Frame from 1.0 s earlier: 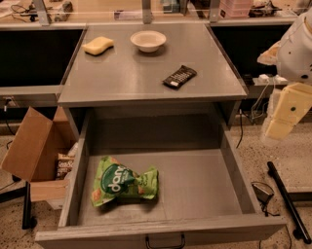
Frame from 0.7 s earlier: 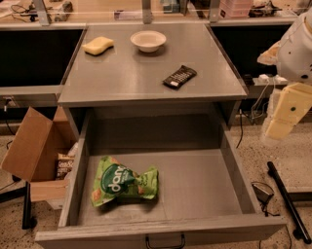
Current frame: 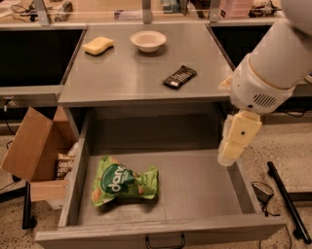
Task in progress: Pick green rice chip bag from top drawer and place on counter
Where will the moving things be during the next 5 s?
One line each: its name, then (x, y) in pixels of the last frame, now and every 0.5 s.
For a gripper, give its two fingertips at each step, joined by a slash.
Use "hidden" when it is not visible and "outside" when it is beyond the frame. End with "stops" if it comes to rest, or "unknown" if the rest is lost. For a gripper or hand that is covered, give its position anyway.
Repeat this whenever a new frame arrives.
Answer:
green rice chip bag: (124, 182) (124, 182) (124, 182) (124, 182) (124, 182) (123, 181) (122, 179) (122, 177) (125, 173) (133, 156) (139, 147)
robot gripper with cream fingers: (224, 163)/(219, 88) (198, 181)/(192, 110) (190, 187)/(185, 118) (176, 194)/(172, 129) (162, 201)/(159, 140) (149, 204)/(147, 151) (141, 201)/(139, 162) (135, 193)/(133, 168) (133, 176)/(131, 164) (140, 157)/(139, 147) (146, 145)/(145, 136)

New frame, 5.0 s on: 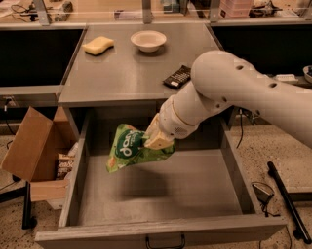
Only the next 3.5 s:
green rice chip bag: (139, 147) (132, 116) (125, 84) (118, 62) (111, 59) (108, 62) (108, 66) (110, 70)
robot gripper with cream fingers: (146, 145)/(145, 136) (143, 114)/(143, 106) (141, 84)/(140, 75) (136, 62)/(136, 54) (127, 56)/(128, 50) (123, 57)/(124, 52) (120, 61)/(123, 49) (118, 68)/(124, 44)

